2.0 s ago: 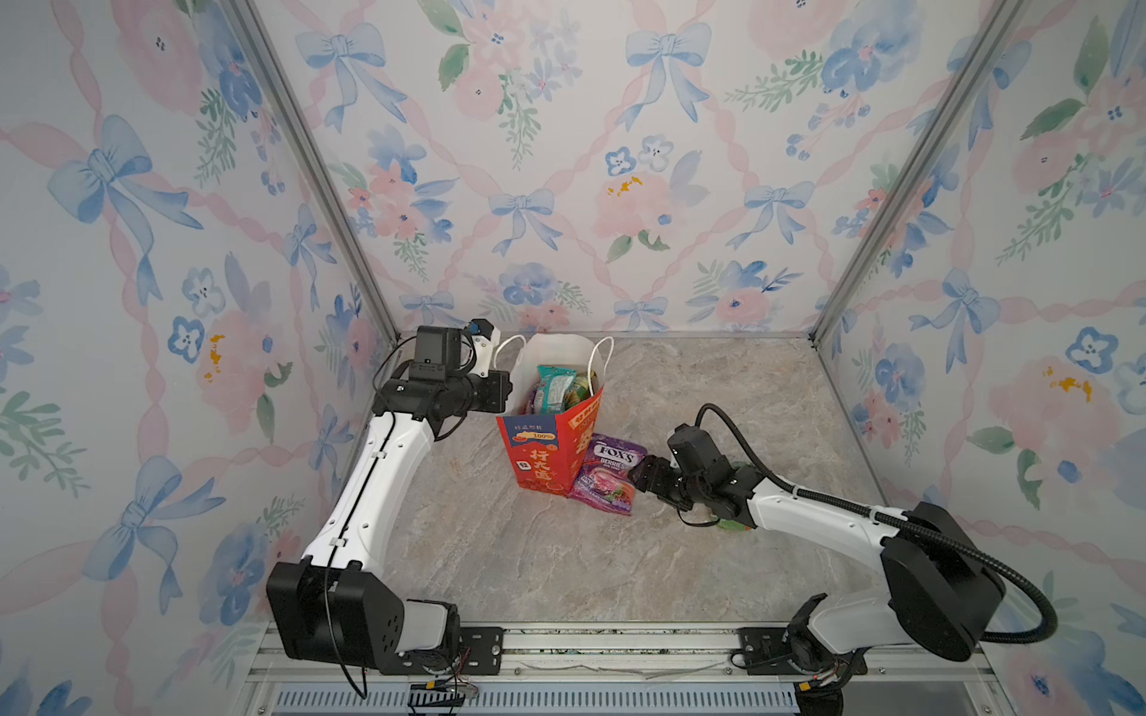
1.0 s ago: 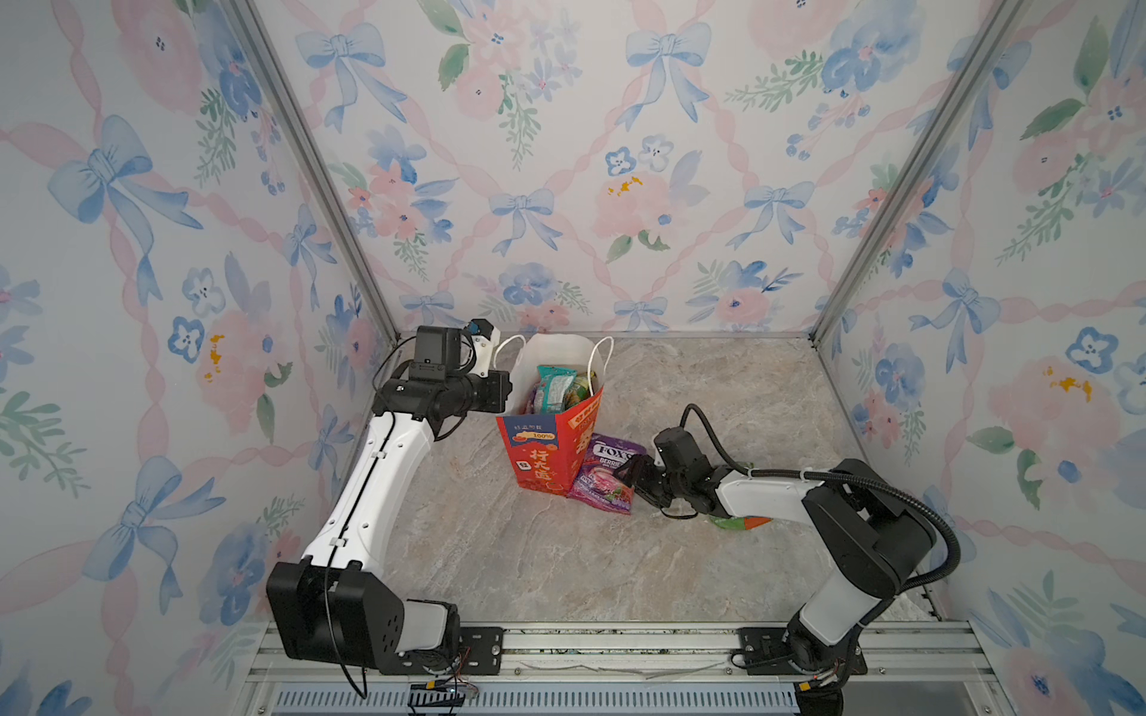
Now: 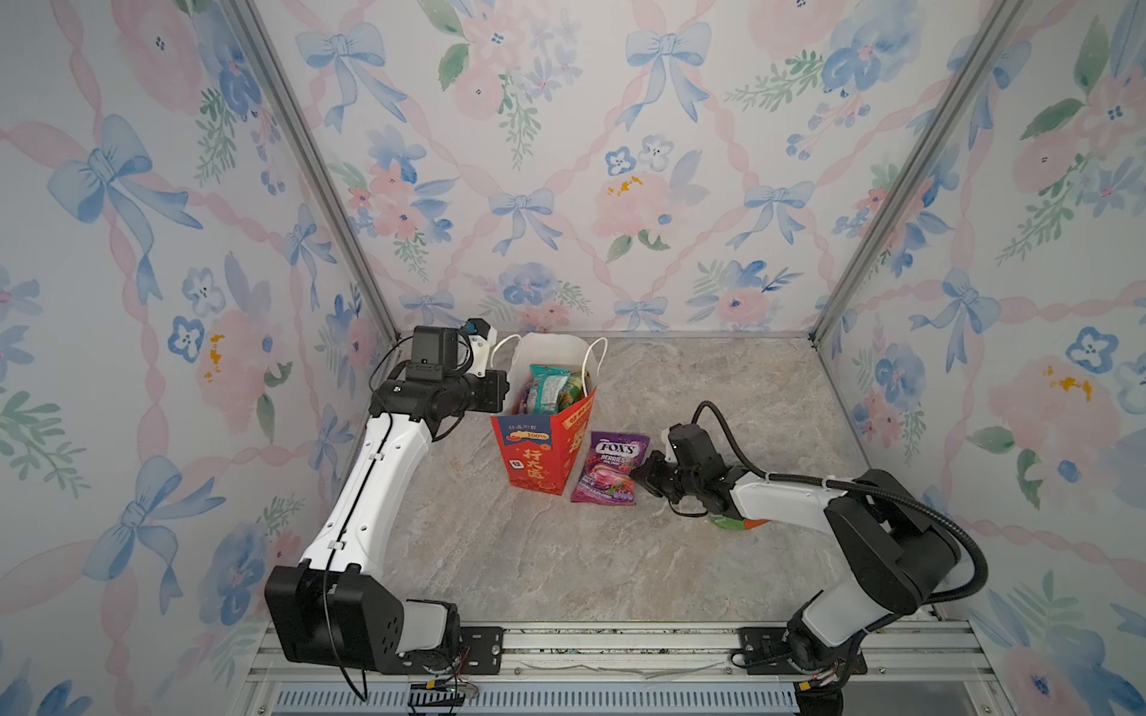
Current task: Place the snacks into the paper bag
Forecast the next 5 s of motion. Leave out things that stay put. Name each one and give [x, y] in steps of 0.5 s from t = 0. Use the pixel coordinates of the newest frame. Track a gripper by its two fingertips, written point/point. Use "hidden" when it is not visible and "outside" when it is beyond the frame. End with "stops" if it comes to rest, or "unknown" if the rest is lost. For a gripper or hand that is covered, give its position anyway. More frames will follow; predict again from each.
purple Fox's candy packet: [611, 467] [653, 431] [671, 366] [641, 292] [584, 290] [555, 309] [561, 334] [565, 352] [550, 374] [539, 392] [539, 392]
robot's right gripper: [631, 474]/[632, 475] [668, 442]/[669, 443] [682, 376]/[683, 377] [651, 302]/[651, 302] [587, 284]/[588, 284] [562, 310]/[563, 310] [570, 349]/[570, 349] [570, 354]/[570, 355] [550, 359]/[568, 362] [592, 348]/[624, 348] [680, 410]/[724, 418]

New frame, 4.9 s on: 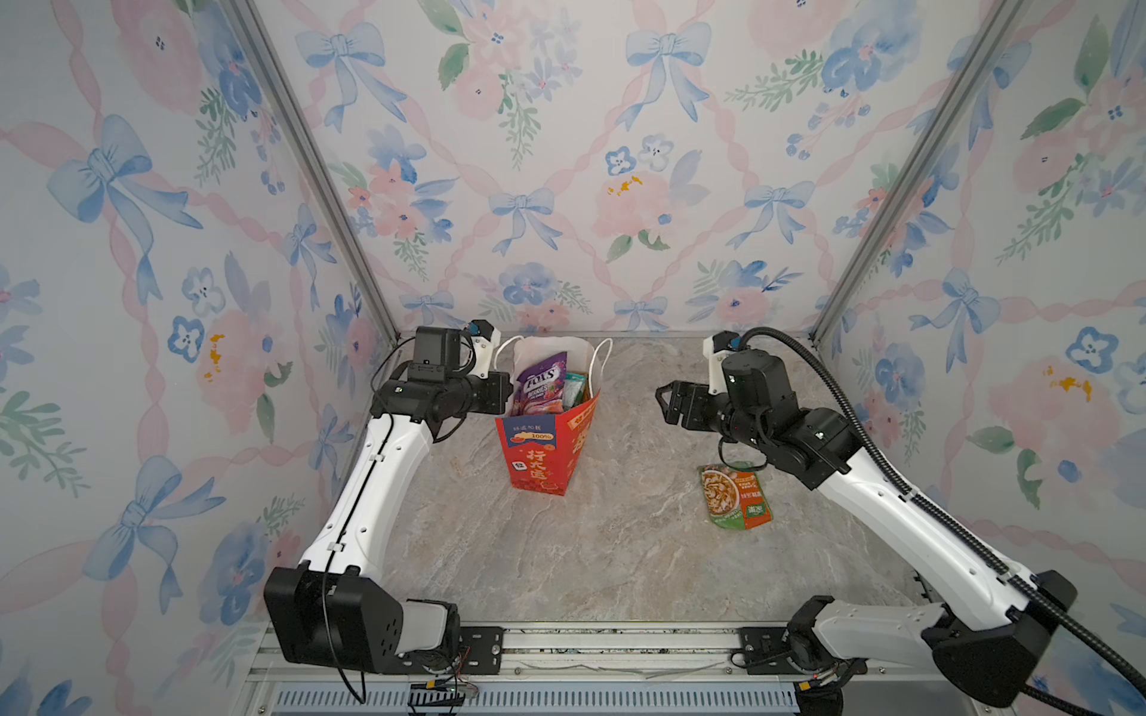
green and orange snack packet: [734, 496] [734, 496] [734, 496] [731, 496] [706, 483] [696, 477] [691, 473] [668, 468] [646, 464] [637, 461] [623, 463]
robot's right gripper: [658, 392]/[697, 397] [734, 474]/[777, 495] [737, 485]/[777, 509] [730, 483]/[769, 504] [698, 484]/[738, 499] [682, 479]/[720, 494] [696, 475]/[733, 494] [677, 449]/[710, 463] [644, 455]/[676, 464] [634, 438]/[664, 446] [618, 446]/[646, 452]

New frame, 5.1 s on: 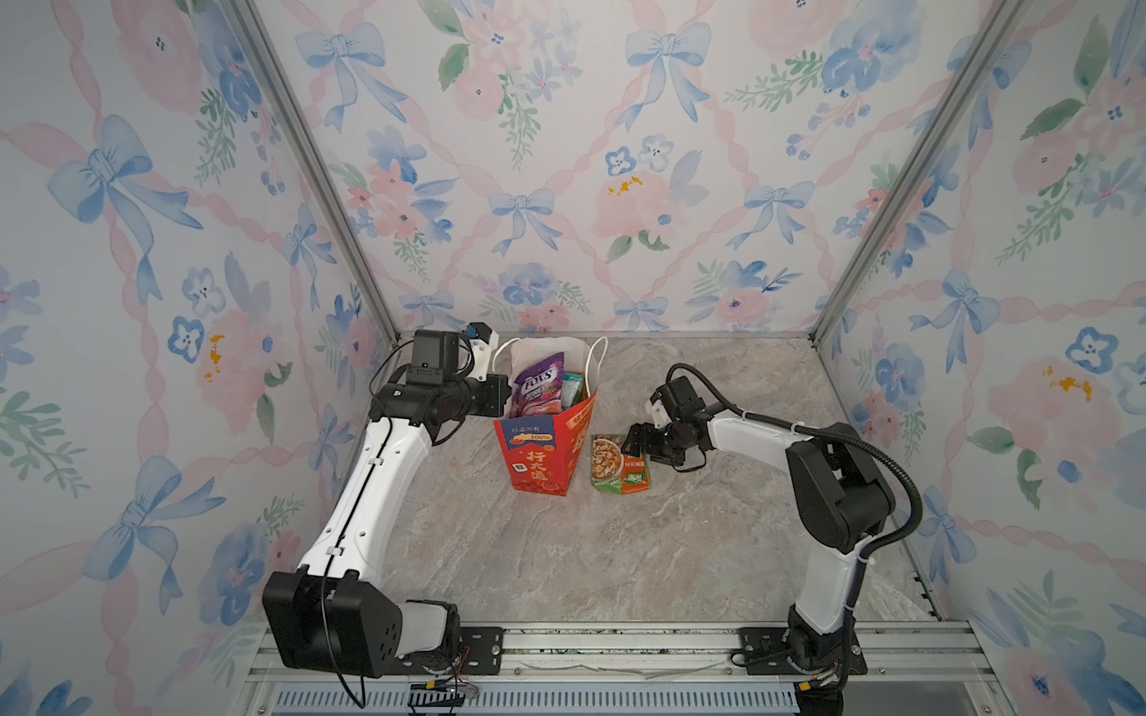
green and orange snack packet: [620, 464] [614, 462] [605, 460] [601, 458] [615, 433] [640, 363] [618, 297] [555, 335] [553, 354] [547, 368] [541, 381]
robot's right gripper: [622, 451]/[650, 457] [625, 460]/[650, 469] [609, 457]/[627, 466] [614, 460]/[616, 461] [629, 446]/[630, 447] [660, 367]/[661, 367] [637, 309]/[637, 309] [574, 337]/[575, 337] [571, 353]/[572, 353] [552, 367]/[553, 367] [554, 366]/[555, 366]

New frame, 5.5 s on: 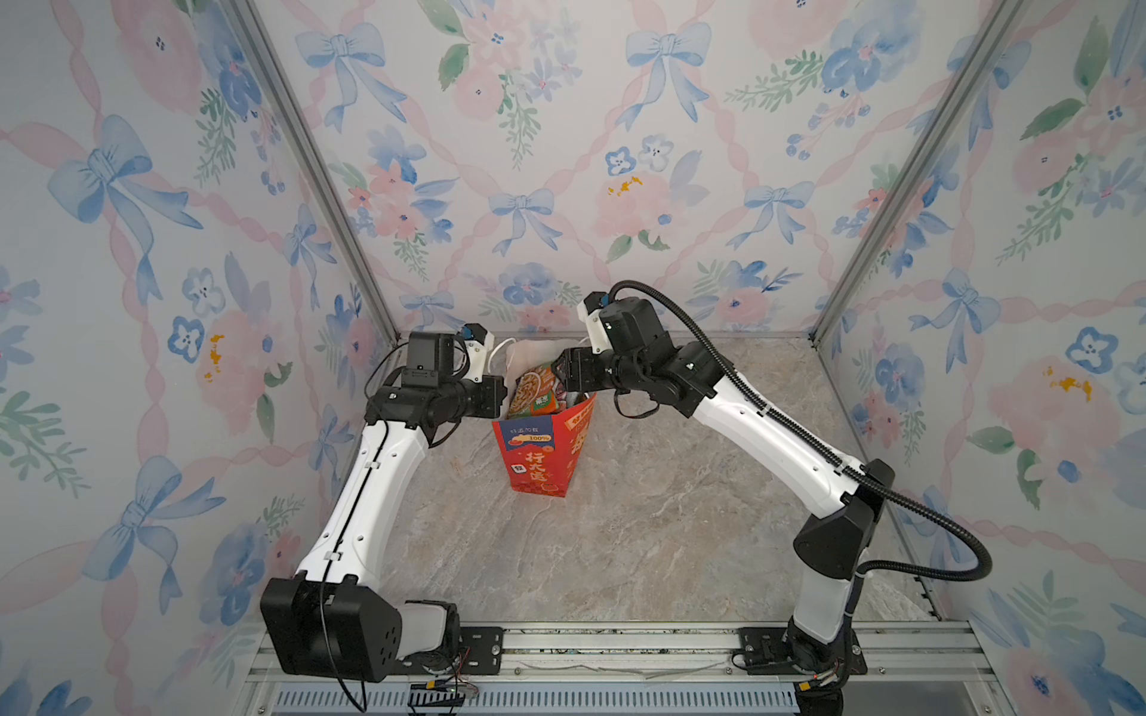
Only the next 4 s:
robot's left gripper: [507, 392]/[507, 392] [503, 391]/[510, 392] [477, 380]/[520, 381] [417, 358]/[473, 356] [383, 414]/[437, 396] [391, 440]/[437, 420] [425, 452]/[469, 443] [443, 438]/[486, 437] [447, 436]/[490, 436]
robot's right gripper: [553, 366]/[582, 363] [591, 370]/[636, 362] [666, 364]/[713, 365] [700, 378]/[746, 383] [717, 429]/[765, 427] [744, 437]/[792, 442] [747, 431]/[794, 436] [733, 438]/[777, 438] [733, 433]/[778, 433]

